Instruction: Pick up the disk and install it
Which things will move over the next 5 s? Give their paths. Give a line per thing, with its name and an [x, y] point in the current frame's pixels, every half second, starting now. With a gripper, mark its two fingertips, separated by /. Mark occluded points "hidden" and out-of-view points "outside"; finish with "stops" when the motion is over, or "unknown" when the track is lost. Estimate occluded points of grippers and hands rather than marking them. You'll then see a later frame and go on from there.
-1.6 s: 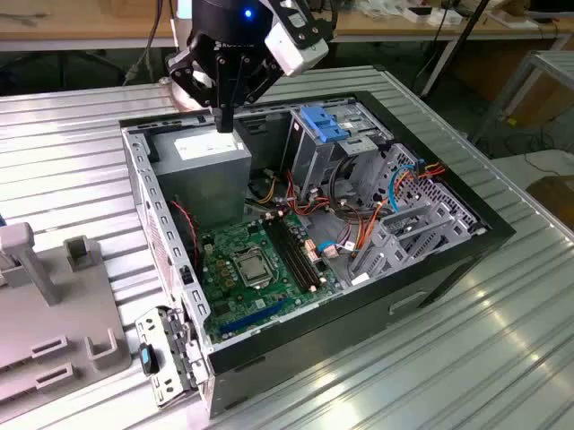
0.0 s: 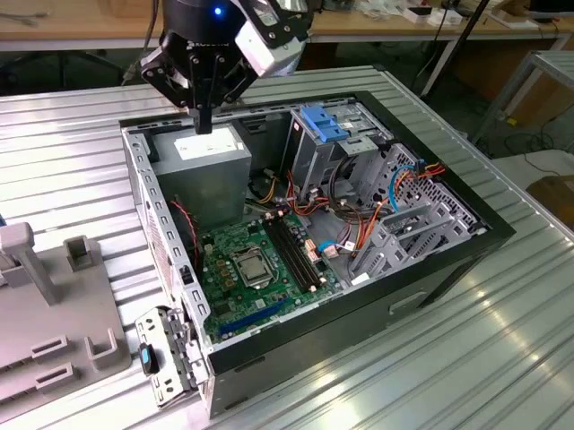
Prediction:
gripper: [208, 131]/[207, 131] [197, 133]/[196, 133] [186, 134]/[186, 135] [176, 136]/[175, 136] [170, 137]/[170, 137] [162, 138]/[162, 138] [155, 139]/[154, 140] [145, 140]/[145, 140] [130, 141]/[129, 141] [118, 142]/[117, 142] [104, 144]/[104, 144]

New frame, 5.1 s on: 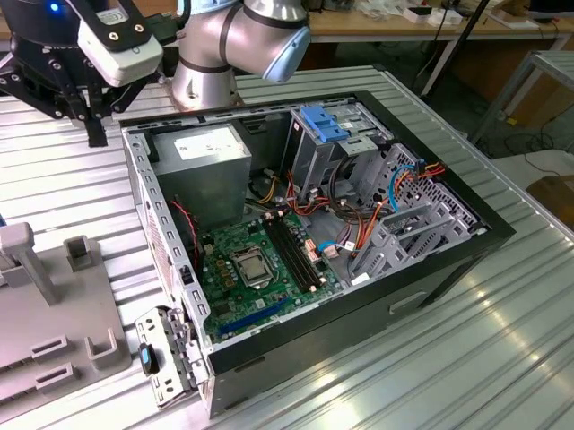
gripper: [102, 145]/[102, 145] [90, 146]/[90, 146] [72, 146]/[72, 146] [53, 148]/[53, 148] [28, 150]/[28, 151] [13, 152]/[12, 152] outside outside outside outside outside

